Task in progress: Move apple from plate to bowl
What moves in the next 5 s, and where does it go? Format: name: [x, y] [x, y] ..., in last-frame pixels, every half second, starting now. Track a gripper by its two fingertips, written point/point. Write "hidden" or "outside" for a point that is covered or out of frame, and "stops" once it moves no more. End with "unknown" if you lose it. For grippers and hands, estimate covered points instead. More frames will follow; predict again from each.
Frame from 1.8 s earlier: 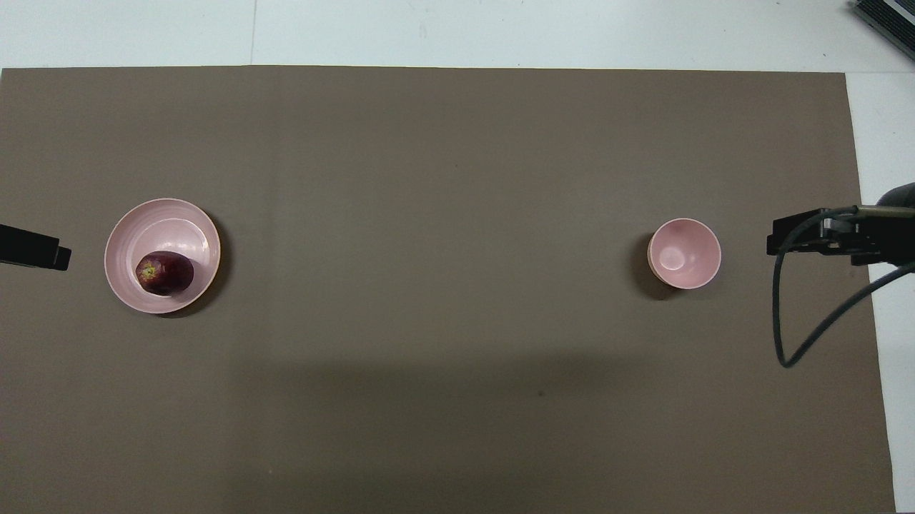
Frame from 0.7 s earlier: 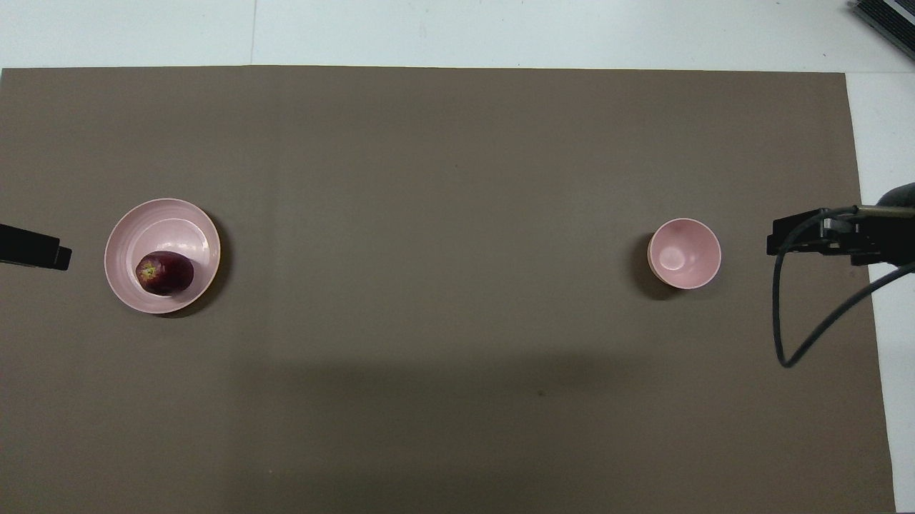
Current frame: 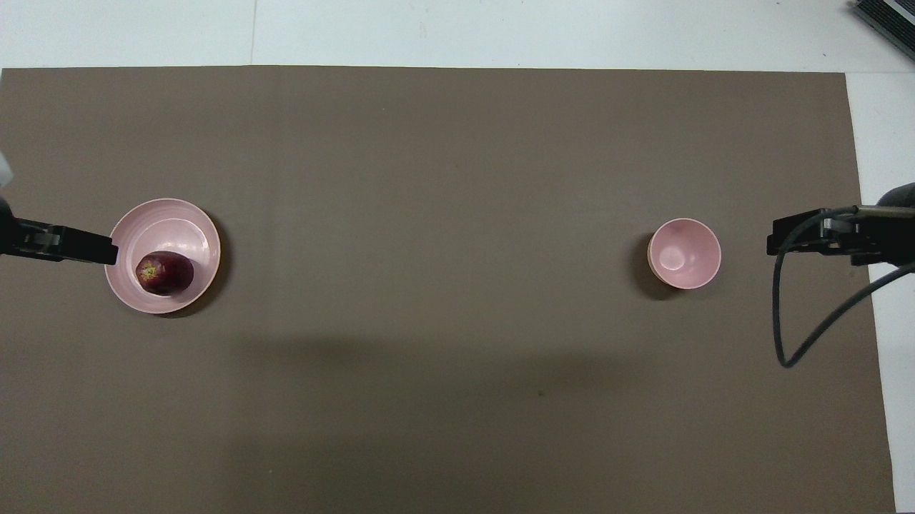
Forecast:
dark red apple: [164, 273] [164, 273] [164, 273] [165, 273] [168, 272] [155, 253] [228, 238] [295, 222] [321, 210] [369, 147] [407, 174]
robot's left gripper: [113, 255]/[37, 247] [158, 260]/[93, 254] [167, 260]/[108, 259] [187, 266]/[133, 265] [184, 267]/[147, 266] [169, 247]/[131, 246] [222, 231]/[190, 232] [307, 208]/[279, 212] [366, 159]/[337, 169] [380, 132]/[352, 145] [413, 157]/[384, 169]
robot's right gripper: [852, 255]/[772, 245] [847, 266]/[768, 257] [800, 258]/[728, 248] [656, 234]/[596, 219] [571, 235]/[521, 208] [520, 237]/[480, 197] [447, 227]/[433, 166] [410, 213]/[422, 151] [399, 210]/[416, 149] [398, 216]/[411, 154] [414, 212]/[422, 148]

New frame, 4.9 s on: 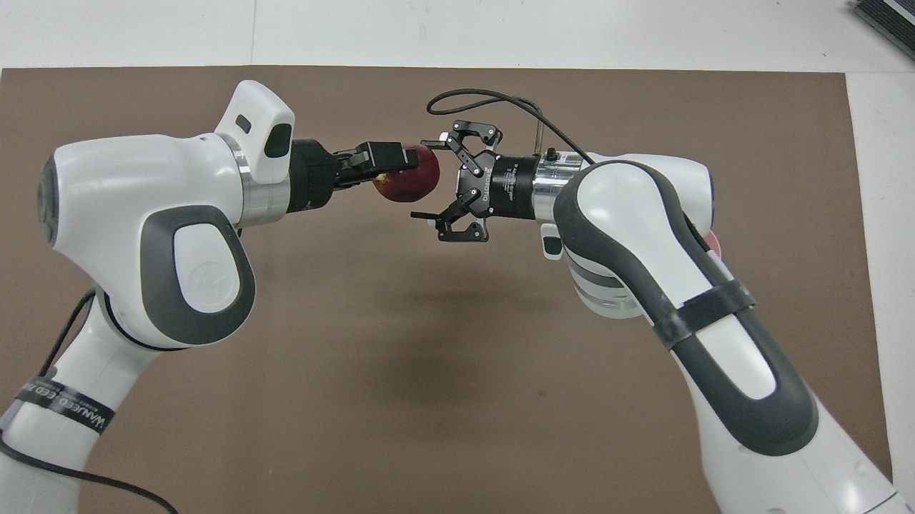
dark red apple: [406, 173] [411, 180] [417, 182] [423, 182] [434, 189] [489, 202] [634, 232] [699, 252] [702, 251] [697, 250] [687, 250]
robot's left gripper: [412, 155]/[382, 167] [418, 163]/[389, 176] [421, 167]/[389, 182] [432, 175]/[387, 196] [399, 180]/[352, 198] [338, 216]/[283, 220] [274, 217]/[212, 211] [173, 217]/[98, 198] [118, 225]/[33, 206] [119, 232]/[35, 214] [106, 232]/[20, 216]
robot's right gripper: [415, 212]/[423, 148] [411, 208]/[415, 153] [411, 209]/[415, 158] [421, 208]/[423, 158] [456, 214]/[446, 169] [536, 210]/[507, 182] [655, 226]/[612, 213] [742, 250]/[700, 244] [721, 243]/[681, 236] [708, 241]/[670, 233] [701, 244]/[663, 236]

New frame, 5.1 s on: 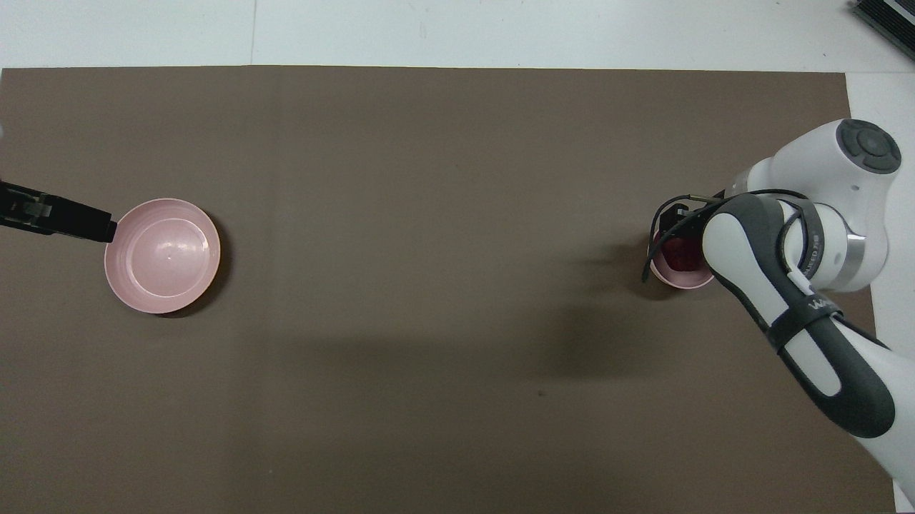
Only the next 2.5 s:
robot's left gripper: [105, 232]/[20, 215] [102, 217]/[16, 201] [103, 218]/[16, 202] [96, 227]/[9, 211] [73, 226]/outside [58, 227]/outside
robot's right gripper: [701, 243]/[663, 235] [728, 213]/[674, 207] [791, 219]/[721, 212] outside/[837, 241] [912, 284]/[826, 268] [904, 284]/[819, 274]

